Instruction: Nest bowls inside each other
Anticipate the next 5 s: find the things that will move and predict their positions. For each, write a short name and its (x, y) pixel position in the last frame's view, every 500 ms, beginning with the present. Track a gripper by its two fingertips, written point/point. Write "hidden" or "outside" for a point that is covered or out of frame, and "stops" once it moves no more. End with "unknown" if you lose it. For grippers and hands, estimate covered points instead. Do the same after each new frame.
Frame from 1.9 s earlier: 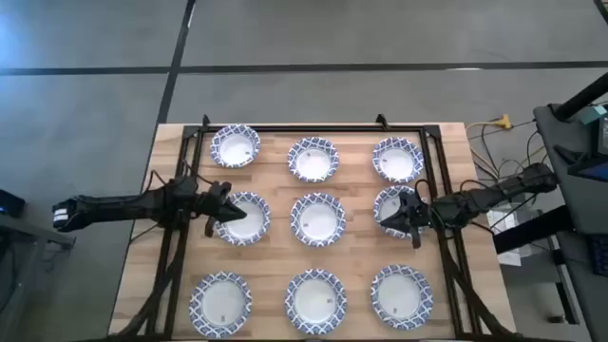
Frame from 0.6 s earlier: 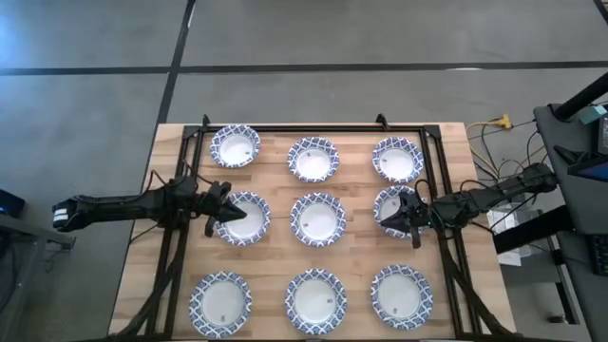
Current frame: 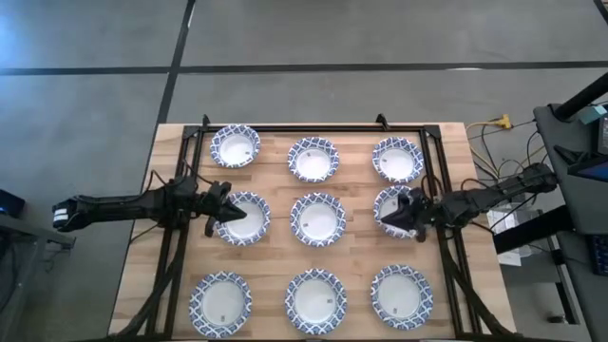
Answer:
robot's left gripper: (247, 218)/(247, 219) (247, 218)/(247, 219) (247, 218)/(247, 219) (231, 177)/(231, 177) (190, 139)/(189, 139) (244, 148)/(244, 148) (259, 159)/(259, 160) (255, 168)/(255, 168) (259, 173)/(259, 173) (262, 176)/(262, 176) (261, 177)/(262, 177)
robot's right gripper: (381, 219)/(381, 219) (404, 189)/(404, 189) (401, 171)/(401, 171) (389, 148)/(389, 148) (348, 175)/(348, 175) (373, 179)/(373, 179) (379, 185)/(379, 185) (373, 208)/(376, 206) (376, 221)/(384, 216) (380, 232)/(386, 227) (383, 230)/(384, 228)

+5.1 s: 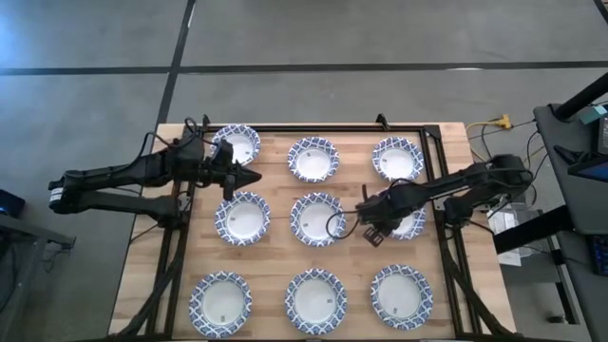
blue patterned paper bowl: (399, 213) (378, 206) (335, 201) (308, 195) (311, 202) (316, 211) (318, 215) (318, 217) stops
robot's left gripper: (262, 177)/(262, 177) (262, 178)/(262, 178) (254, 174)/(254, 175) (248, 174)/(248, 174) (245, 175)/(245, 175) (244, 176)/(244, 176) (245, 176)/(245, 176) (248, 177)/(248, 177) (248, 177)/(248, 177) (248, 177)/(248, 178) (252, 172)/(252, 173)
robot's right gripper: (383, 229)/(384, 229) (364, 224)/(365, 223) (333, 222)/(333, 222) (320, 216)/(320, 216) (324, 227)/(324, 227) (330, 231)/(330, 231) (328, 244)/(327, 239) (328, 240)/(327, 233) (331, 244)/(331, 241) (329, 235)/(329, 231) (356, 203)/(358, 203)

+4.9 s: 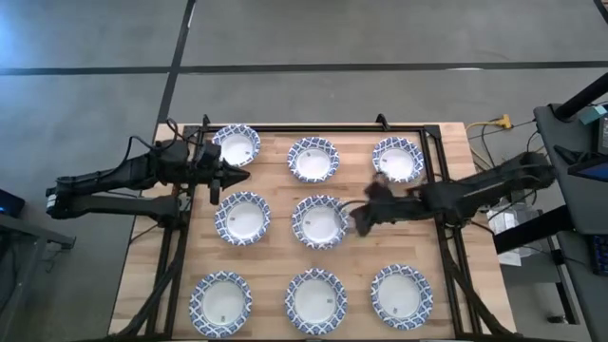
blue patterned paper bowl: (398, 160) (398, 160) (398, 160) (398, 159) (397, 158) (394, 157) (374, 150) (345, 159) (329, 200) (310, 219) (307, 220)
robot's left gripper: (250, 175)/(250, 175) (261, 168)/(262, 168) (264, 168)/(264, 169) (263, 165)/(263, 165) (263, 164)/(263, 164) (263, 164)/(263, 164) (263, 164)/(263, 164) (264, 165)/(264, 165) (264, 165)/(264, 166) (264, 167)/(264, 168) (264, 171)/(264, 171)
robot's right gripper: (351, 212)/(353, 211) (378, 188)/(380, 193) (387, 176)/(389, 184) (391, 173)/(394, 180) (390, 173)/(392, 177) (391, 172)/(391, 172) (370, 161)/(370, 161) (350, 189)/(350, 189) (345, 221)/(345, 221) (325, 232)/(325, 232) (322, 235)/(322, 235)

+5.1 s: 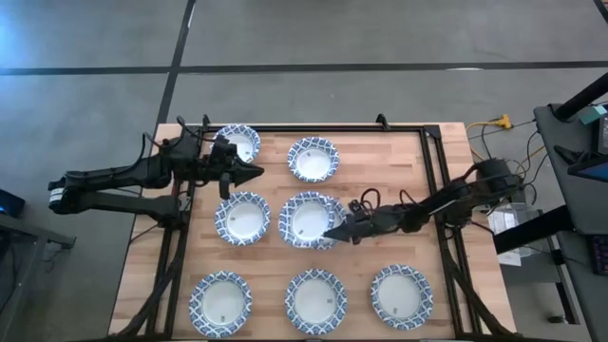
blue patterned paper bowl: (308, 219) (324, 214) (324, 217) stops
blue patterned paper bowl: (242, 219) (242, 219) (242, 219) (242, 219) (242, 219) (242, 219) (242, 219) (244, 220) (246, 221) (259, 229) (271, 237)
robot's left gripper: (264, 171)/(264, 171) (265, 171)/(265, 172) (268, 174)/(268, 174) (267, 177)/(267, 177) (267, 177)/(267, 177) (267, 178)/(267, 178) (235, 199)/(235, 199) (216, 206)/(221, 211) (219, 209)/(229, 217) (237, 219)/(244, 222) (248, 219)/(249, 219)
robot's right gripper: (325, 234)/(325, 234) (341, 230)/(341, 231) (341, 236)/(346, 237) (347, 234)/(353, 233) (347, 232)/(354, 230) (347, 231)/(354, 229) (347, 212)/(353, 210) (349, 201)/(355, 199) stops

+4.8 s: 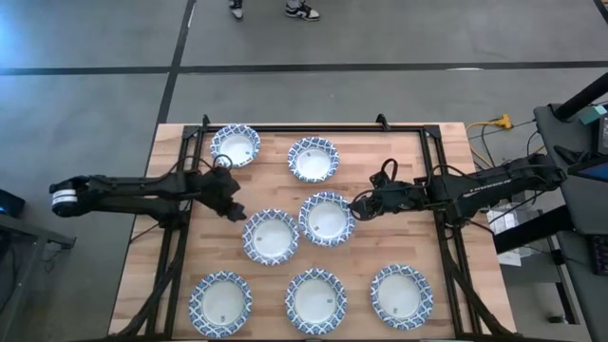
blue patterned paper bowl: (271, 237) (271, 237) (273, 240) (275, 234) (300, 224) (332, 213) (330, 215) (328, 218) stops
robot's left gripper: (245, 218)/(246, 219) (249, 221)/(252, 222) (256, 230)/(257, 230) (257, 227)/(257, 227) (277, 204)/(277, 204) (312, 203)/(312, 203) (309, 205)/(309, 205) (306, 199)/(312, 203) (289, 193)/(296, 200) (266, 198)/(270, 210) (238, 209)/(242, 219)
robot's right gripper: (349, 206)/(354, 203) (349, 206)/(354, 203) (349, 206)/(354, 203) (349, 205)/(355, 203) (353, 203)/(358, 200) (369, 197)/(374, 191) (375, 195)/(380, 189) (375, 196)/(379, 190) (381, 215)/(383, 208) (389, 256)/(386, 246) (391, 272)/(389, 263)

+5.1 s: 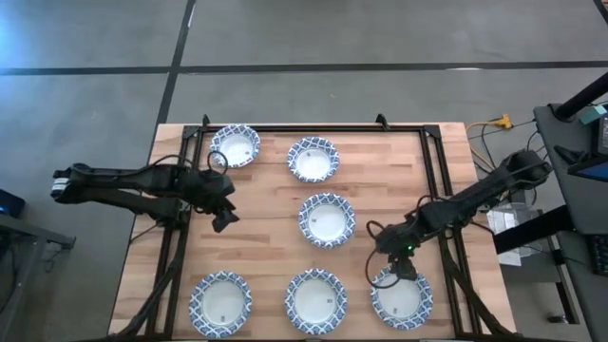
blue patterned paper bowl: (402, 296) (402, 296) (394, 298) (370, 277) (328, 232) (322, 224) (328, 214) stops
robot's left gripper: (235, 210)/(239, 220) (229, 213)/(233, 222) (229, 214)/(233, 223) (231, 214)/(234, 223) (240, 213)/(243, 222) (242, 218)/(245, 227) (244, 218)/(246, 227) (245, 218)/(247, 226) (245, 218)/(248, 227) (234, 242)/(235, 248) (225, 261)/(225, 271)
robot's right gripper: (391, 273)/(389, 264) (393, 277)/(392, 269) (389, 275)/(389, 274) (372, 253)/(372, 253) (339, 210)/(339, 210) (331, 208)/(331, 208) (343, 199)/(343, 199) (344, 201)/(344, 201) (342, 206)/(347, 200) (335, 199)/(342, 191) (337, 193)/(343, 186)

